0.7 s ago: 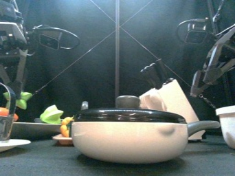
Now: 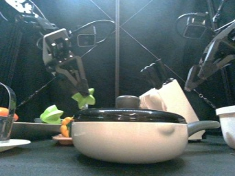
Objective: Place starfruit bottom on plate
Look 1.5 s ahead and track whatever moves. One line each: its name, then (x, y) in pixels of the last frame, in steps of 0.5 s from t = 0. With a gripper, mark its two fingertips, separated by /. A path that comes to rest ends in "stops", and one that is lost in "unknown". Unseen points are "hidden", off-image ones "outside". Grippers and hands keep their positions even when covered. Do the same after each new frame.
left gripper: (87, 96)/(83, 95) (93, 106)/(89, 105) (97, 113)/(93, 113) (97, 115)/(93, 114)
right gripper: (189, 91)/(185, 90) (179, 75)/(176, 73) (174, 67)/(171, 64) (175, 68)/(172, 66)

